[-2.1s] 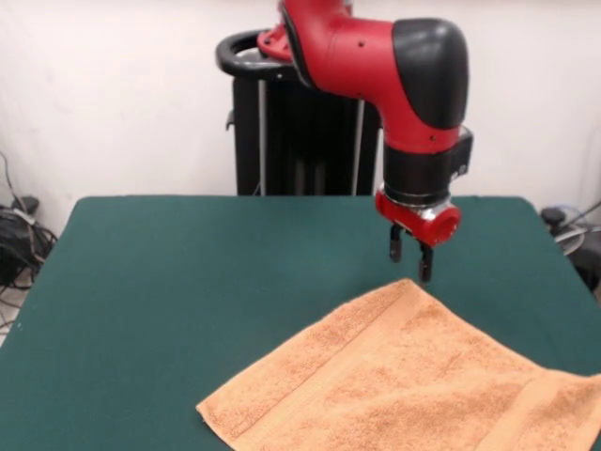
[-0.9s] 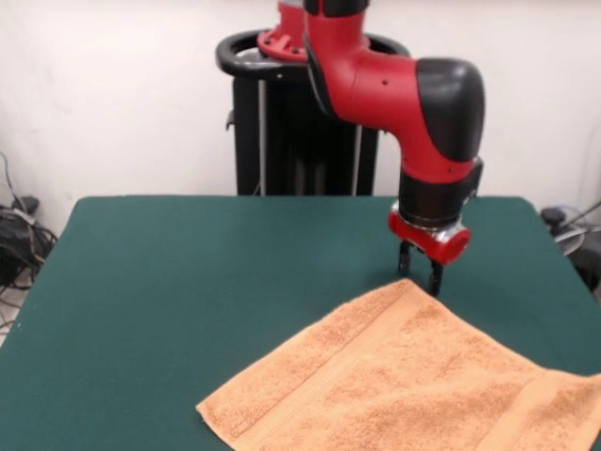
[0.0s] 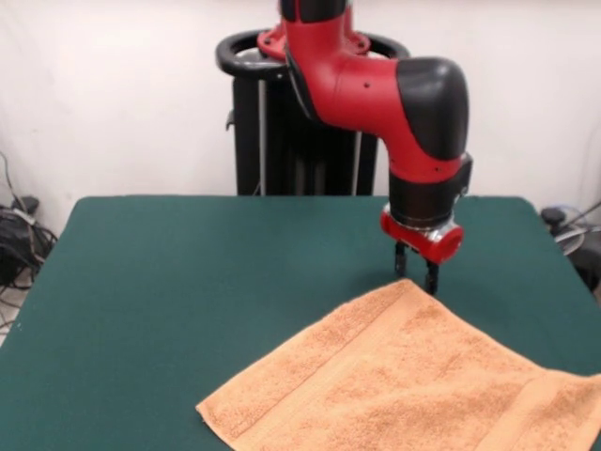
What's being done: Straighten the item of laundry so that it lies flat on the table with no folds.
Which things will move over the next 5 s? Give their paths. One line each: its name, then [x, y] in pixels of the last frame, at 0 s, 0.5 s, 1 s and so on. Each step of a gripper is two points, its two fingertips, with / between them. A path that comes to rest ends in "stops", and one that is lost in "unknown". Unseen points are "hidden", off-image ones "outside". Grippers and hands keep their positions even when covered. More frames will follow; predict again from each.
gripper: [429, 286]/[408, 273] [425, 281]/[403, 268] [443, 252]/[418, 240] [437, 252]/[412, 239] [420, 263]/[398, 250] [399, 279]/[377, 265] [351, 303]/[333, 287] [355, 324]/[336, 308] [375, 325]/[354, 309] [399, 321]/[374, 307] [396, 323]/[374, 308]

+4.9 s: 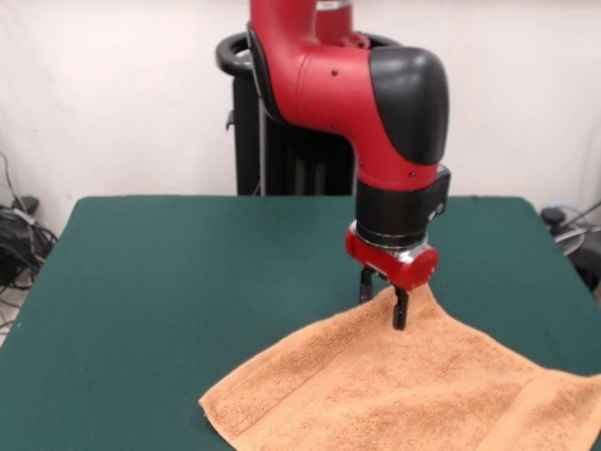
orange towel: [412, 392] [413, 393] [408, 393] [398, 388] [374, 378] [356, 373] stops
gripper: [398, 322]/[374, 308] [382, 315]/[382, 315] [376, 315]/[376, 315] [363, 306]/[363, 306] [332, 273]/[332, 273] [317, 265]/[317, 265] [308, 273]/[290, 259] [288, 272]/[271, 258] [285, 272]/[268, 258] [279, 276]/[261, 261] [268, 281]/[246, 264]

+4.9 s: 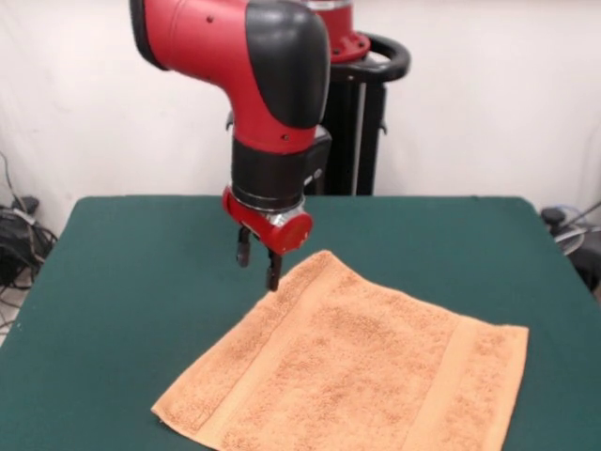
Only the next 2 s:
gripper: [270, 283]/[249, 267] [237, 289]/[213, 270] [207, 328]/[180, 306] [217, 346]/[187, 322] [270, 399]/[235, 371]

